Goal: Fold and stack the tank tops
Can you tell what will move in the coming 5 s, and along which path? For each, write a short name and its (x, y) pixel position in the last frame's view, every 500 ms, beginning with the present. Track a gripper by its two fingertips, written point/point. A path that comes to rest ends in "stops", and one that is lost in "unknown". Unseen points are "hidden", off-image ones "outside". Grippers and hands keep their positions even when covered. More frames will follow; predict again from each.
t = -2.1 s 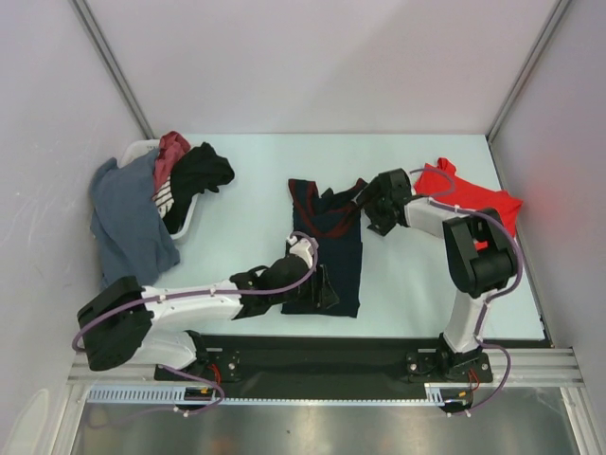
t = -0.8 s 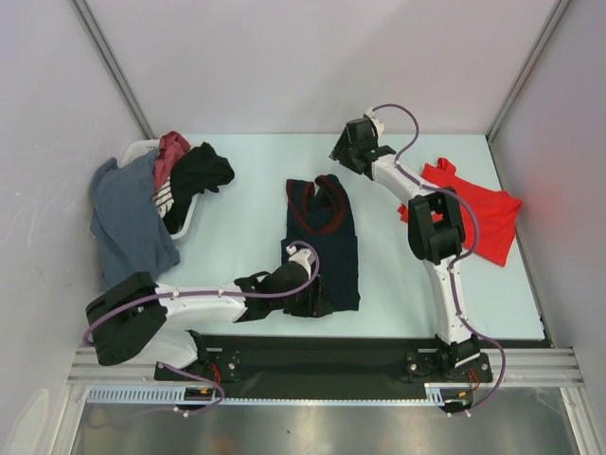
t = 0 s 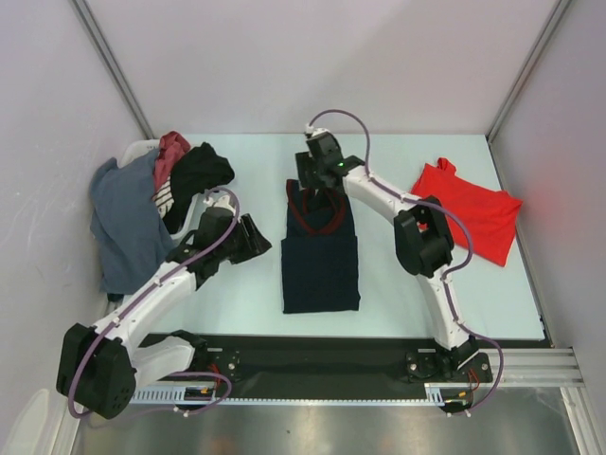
robot's left gripper: (255, 250)/(270, 245) (254, 264)/(268, 260) (250, 264)/(264, 259) (249, 268)/(264, 263) (250, 268)/(264, 264) (250, 269)/(264, 264) (250, 269)/(265, 264) (250, 269)/(265, 264) (251, 269)/(266, 265) (252, 269)/(266, 265) (273, 289)/(287, 287)
robot's right gripper: (303, 184)/(322, 181) (281, 186)/(303, 179) (293, 201)/(293, 201) (297, 190)/(297, 190) (291, 187)/(291, 187) (311, 179)/(319, 181) (290, 180)/(313, 180) (276, 163)/(303, 162) (291, 182)/(299, 181) (301, 181)/(302, 181) (297, 167)/(298, 167)

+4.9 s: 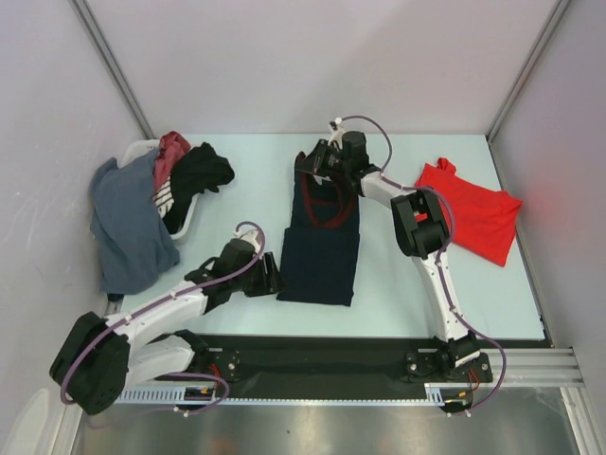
navy tank top with maroon trim: (322, 238) (322, 239) (322, 239) (322, 239) (322, 239) (322, 239) (322, 239) (322, 243) (323, 249) (324, 253) (322, 259)
robot's left gripper: (271, 288)/(286, 286) (280, 289)/(294, 287) (281, 289)/(295, 287) (271, 292)/(286, 290) (269, 292)/(284, 290) (271, 295)/(284, 294) (279, 294)/(285, 293) (284, 298)/(284, 298) (291, 313)/(291, 313) stops
robot's right gripper: (296, 167)/(298, 167) (309, 173)/(311, 174) (304, 164)/(314, 171) (321, 151)/(336, 159) (347, 220)/(366, 225) (347, 289)/(365, 290) (345, 300)/(352, 301) (353, 307)/(353, 307) (362, 316)/(369, 317) (356, 317)/(369, 319) (357, 324)/(357, 324)

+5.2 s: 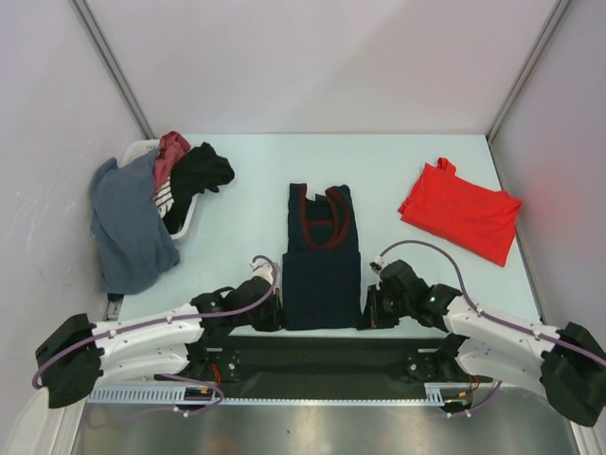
navy tank top with maroon trim: (322, 262) (322, 248) (322, 234) (323, 231) (321, 222) (321, 216) stops
robot's left gripper: (288, 323)/(288, 323) (289, 295)/(289, 295) (285, 255)/(285, 255) (287, 231)/(287, 231) (285, 210)/(285, 210) (289, 190)/(289, 190) (269, 194)/(290, 184) (298, 182)/(300, 181) (305, 187)/(305, 187) (292, 186)/(298, 182) (315, 221)/(318, 220)
robot's right gripper: (358, 327)/(358, 327) (352, 287)/(352, 287) (353, 237)/(353, 237) (347, 210)/(347, 210) (343, 188)/(343, 188) (341, 171)/(341, 171) (346, 179)/(357, 185) (336, 199)/(336, 199) (324, 236)/(324, 236) (326, 216)/(326, 216) (325, 175)/(325, 175)

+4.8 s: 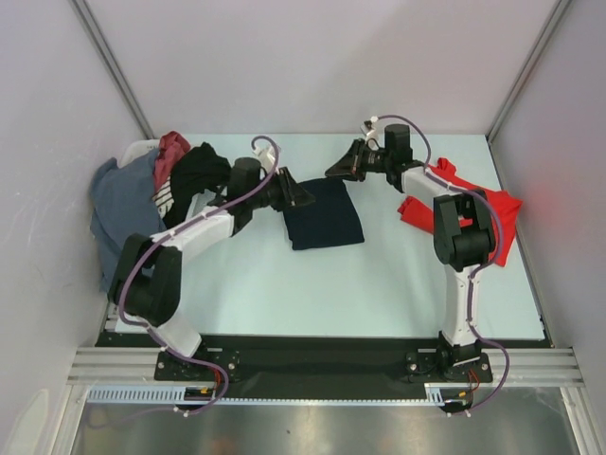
navy tank top with maroon trim: (321, 212) (322, 214) (322, 214) (322, 214) (322, 214) (323, 213) (330, 215) (334, 218) (336, 241) stops
robot's left gripper: (309, 200)/(313, 198) (308, 250)/(310, 250) (277, 254)/(298, 247) (277, 235)/(300, 227) (285, 229)/(299, 224) (299, 220)/(299, 220) (308, 221)/(308, 221) (311, 220)/(311, 220) (300, 241)/(320, 238) (295, 229)/(320, 225) (314, 229)/(320, 227)
robot's right gripper: (326, 175)/(326, 175) (323, 189)/(323, 189) (330, 174)/(339, 186) (345, 191)/(364, 198) (334, 206)/(351, 209) (341, 211)/(341, 211) (349, 211)/(349, 211) (353, 212)/(353, 212) (355, 241)/(369, 243) (354, 229)/(373, 233) (356, 229)/(358, 230)

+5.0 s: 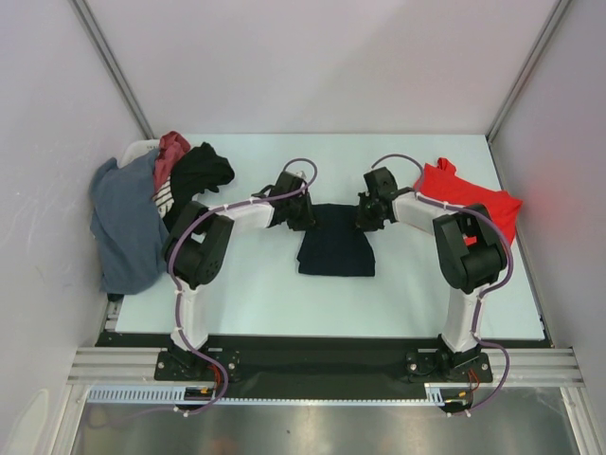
navy tank top with maroon trim: (336, 241) (341, 239) (376, 210) (422, 204) (443, 204) (453, 207) stops
robot's left gripper: (315, 229)/(319, 228) (326, 225)/(326, 225) (377, 191)/(377, 191) (421, 187)/(421, 187) (452, 187)/(452, 187) (447, 187)/(447, 187) (448, 187)/(448, 187) (426, 165)/(447, 162) (392, 158)/(413, 155) (381, 163)/(400, 163) (373, 159)/(392, 161)
robot's right gripper: (357, 230)/(357, 230) (361, 224)/(361, 224) (394, 196)/(394, 196) (437, 190)/(437, 190) (474, 195)/(474, 195) (474, 199)/(474, 199) (479, 204)/(479, 204) (484, 214)/(484, 214) (478, 203)/(484, 211) (475, 190)/(476, 191) (482, 195)/(495, 211)

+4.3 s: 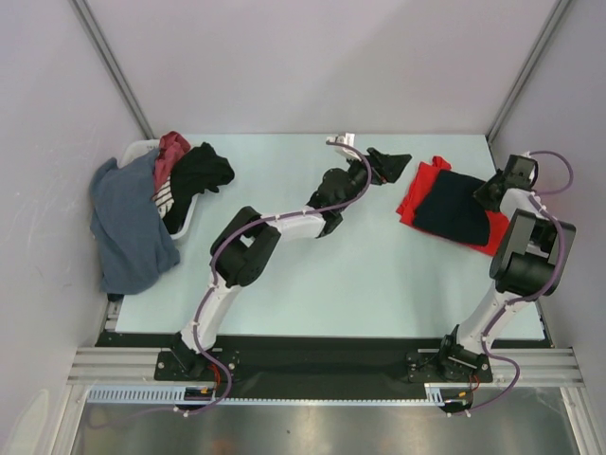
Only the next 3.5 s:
robot's left gripper: (389, 155)/(408, 154) (377, 160)/(396, 161) (357, 157)/(377, 158) (331, 148)/(350, 146) (323, 155)/(344, 154) (281, 186)/(307, 184) (250, 226)/(276, 228) (254, 234)/(278, 240)
robot's right gripper: (475, 198)/(476, 199) (481, 191)/(490, 202) (492, 182)/(508, 200) (441, 204)/(441, 204) (434, 197)/(434, 202) (386, 171)/(407, 178) (361, 215)/(386, 215) (358, 219)/(385, 216)

